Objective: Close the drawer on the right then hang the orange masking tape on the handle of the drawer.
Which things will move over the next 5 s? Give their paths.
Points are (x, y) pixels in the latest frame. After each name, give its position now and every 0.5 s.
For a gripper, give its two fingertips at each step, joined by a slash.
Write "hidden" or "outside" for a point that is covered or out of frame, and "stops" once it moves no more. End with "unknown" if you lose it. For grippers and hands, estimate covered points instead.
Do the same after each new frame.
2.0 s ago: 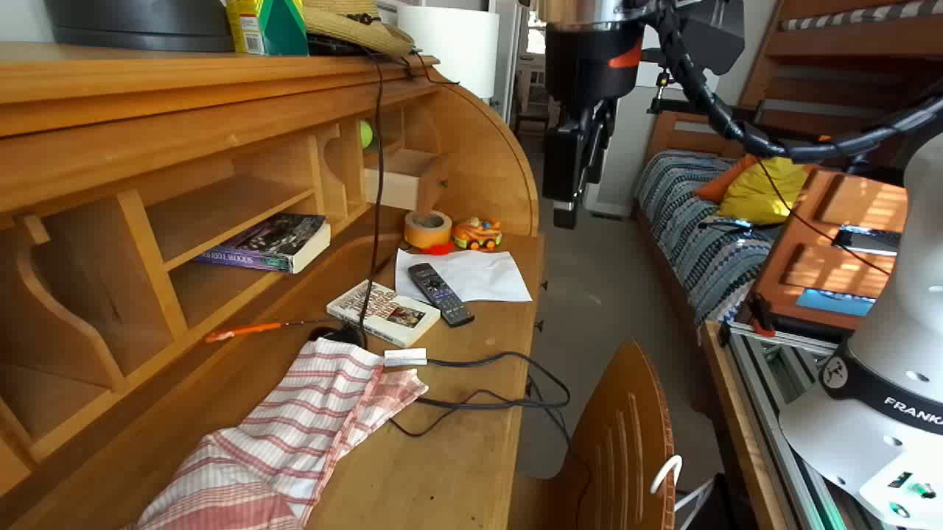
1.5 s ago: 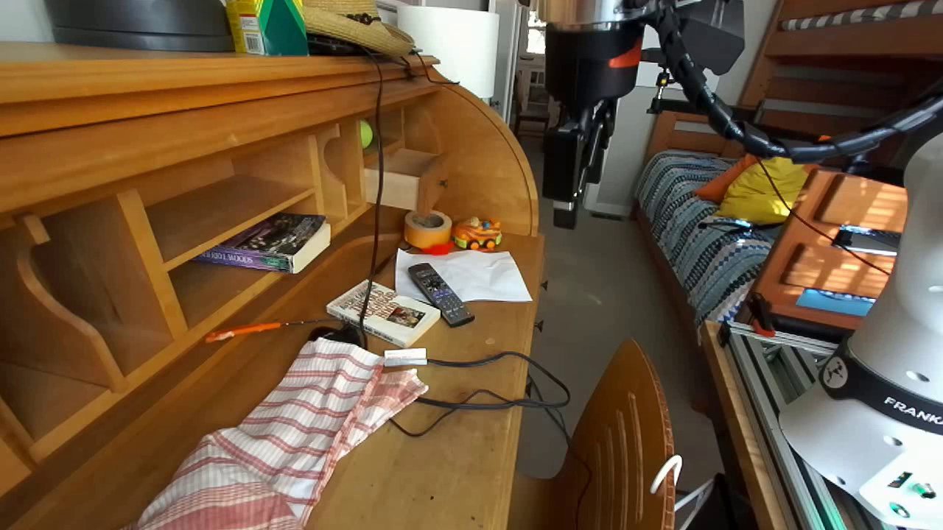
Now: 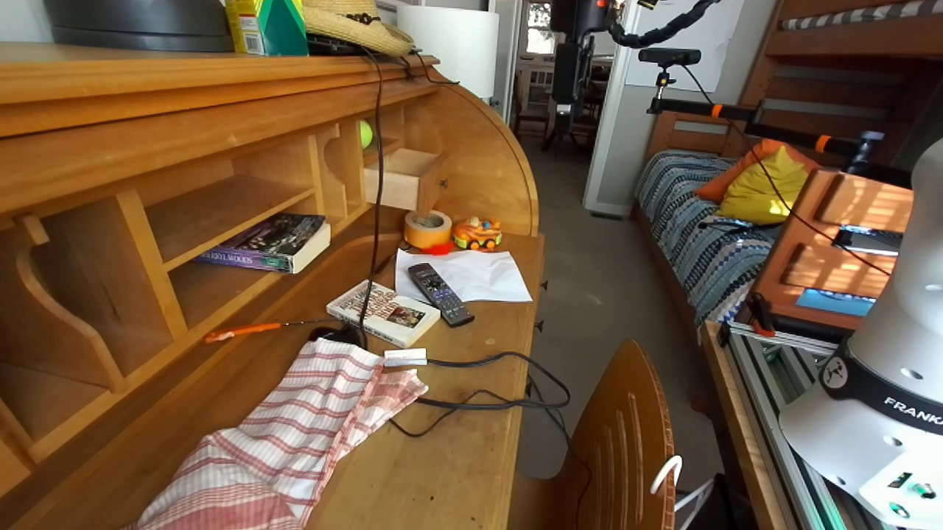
gripper: (573, 115)/(564, 131) (572, 116)/(565, 130) (573, 121)/(569, 129) (554, 126)/(546, 135) (554, 125)/(546, 134) (548, 130)/(541, 137) (526, 152)/(519, 157) (505, 154)/(496, 162) (501, 166)/(495, 174) (491, 183)/(490, 194) (472, 189)/(468, 201)

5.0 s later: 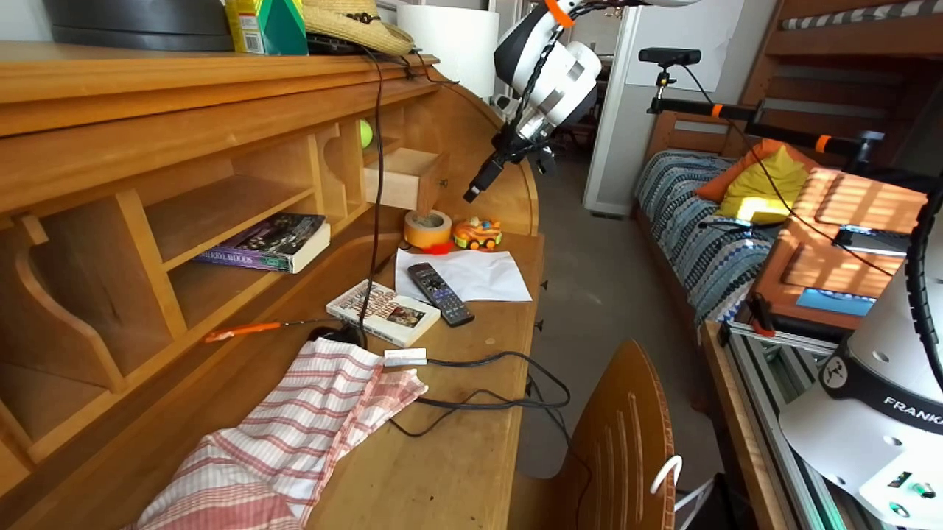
small wooden drawer: (404, 180) (404, 180) (401, 180) (395, 179) (393, 178) (392, 178) (389, 177) (387, 177) stops
gripper: (472, 189)/(468, 201) (462, 183)/(456, 193) (448, 186)/(438, 194) (436, 178)/(424, 183) (442, 185)/(430, 195) (438, 194)/(427, 205) (430, 184)/(418, 195) (433, 185)/(420, 194) (445, 189)/(435, 198) (432, 174)/(420, 182) (405, 166)/(391, 177)

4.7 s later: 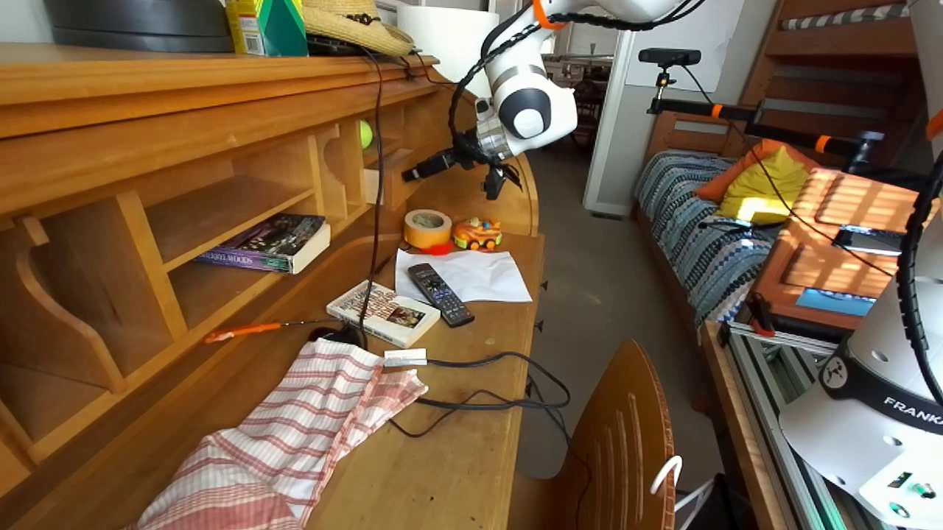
orange masking tape roll: (427, 228) (427, 228) (427, 228) (427, 228) (427, 228) (427, 228) (427, 228) (432, 217) (435, 206) (434, 198) (453, 191)
gripper: (418, 169)/(405, 178) (399, 163)/(385, 174) (407, 169)/(393, 181) (464, 189)/(455, 204) (457, 205)/(452, 221) (437, 210)/(429, 228) (422, 224)/(416, 238) (418, 229)/(414, 235) (424, 208)/(418, 213) (419, 195)/(413, 198) (444, 191)/(438, 192)

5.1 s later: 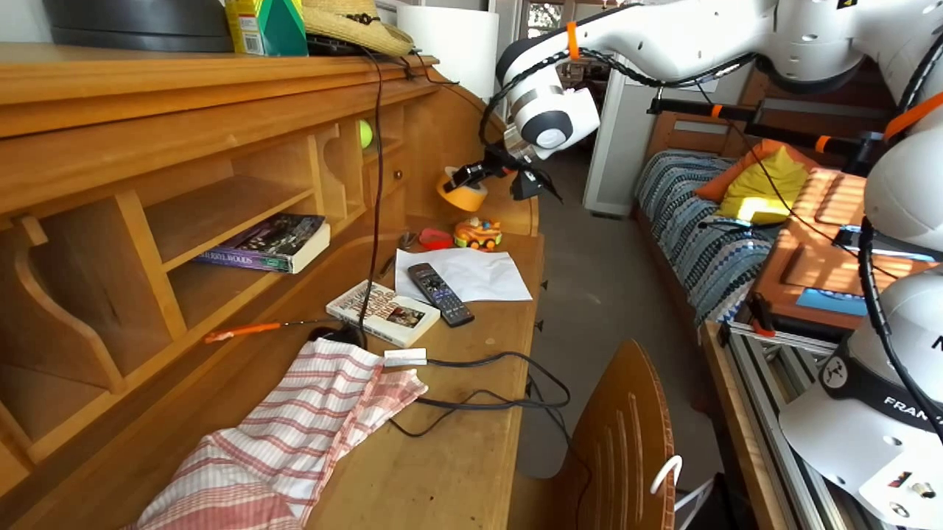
orange masking tape roll: (461, 188) (478, 172) (478, 150) (457, 164) (439, 175) (435, 179) (424, 169) (412, 170) (404, 180) (401, 185) (402, 187)
gripper: (452, 188)/(447, 189) (473, 167)/(468, 166) (470, 148)/(464, 148) (449, 162)/(444, 166) (433, 180)/(429, 185) (430, 185)/(426, 190) (417, 171)/(412, 176) (405, 174)/(400, 179) (397, 187)/(392, 193) (394, 197)/(389, 205) (400, 190)/(388, 212)

